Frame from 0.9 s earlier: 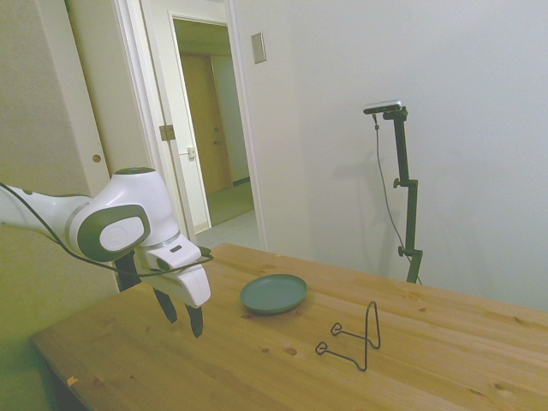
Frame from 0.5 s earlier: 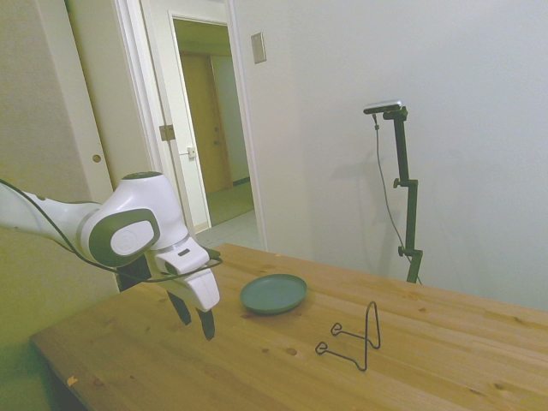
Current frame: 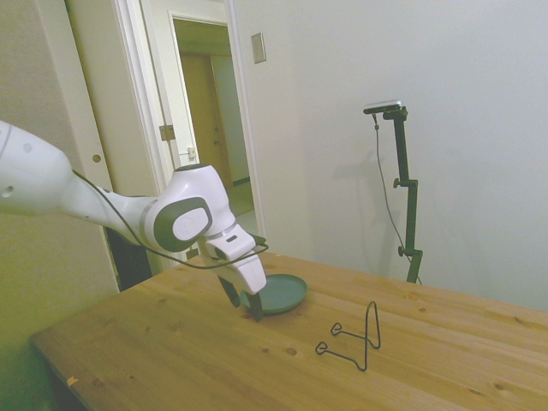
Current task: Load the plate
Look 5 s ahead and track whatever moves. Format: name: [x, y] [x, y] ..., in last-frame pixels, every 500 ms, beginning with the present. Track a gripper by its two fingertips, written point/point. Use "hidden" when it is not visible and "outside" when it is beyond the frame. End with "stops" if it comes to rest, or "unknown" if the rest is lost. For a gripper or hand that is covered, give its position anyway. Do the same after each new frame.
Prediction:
teal plate: [273, 294] [273, 294] [273, 294] [273, 294] [273, 294] [273, 294] [273, 294] [270, 292] [269, 291] [267, 283] [264, 268]
gripper: [257, 316]/[237, 304] [278, 306]/[258, 295] [295, 310]/[277, 298] [296, 302]/[279, 286] [296, 311]/[279, 294] [298, 312]/[281, 296] [294, 309]/[284, 299] [290, 305]/[286, 302] [288, 300]/[288, 300] [285, 283]/[285, 283] [279, 264]/[279, 264]

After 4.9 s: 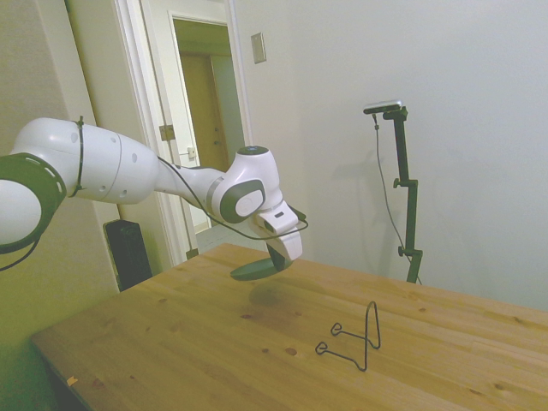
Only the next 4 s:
teal plate: [262, 269] [271, 262] [288, 264] [305, 266] [320, 269] [334, 282] [340, 298] [340, 304] [338, 304]
gripper: [279, 266]/[279, 266] [291, 253]/[291, 253] [302, 241]/[302, 241] [325, 237]/[325, 237] [337, 232]/[337, 232] [351, 236]/[351, 236] [356, 253]/[356, 253] [350, 259]/[350, 259] [350, 261]/[350, 261]

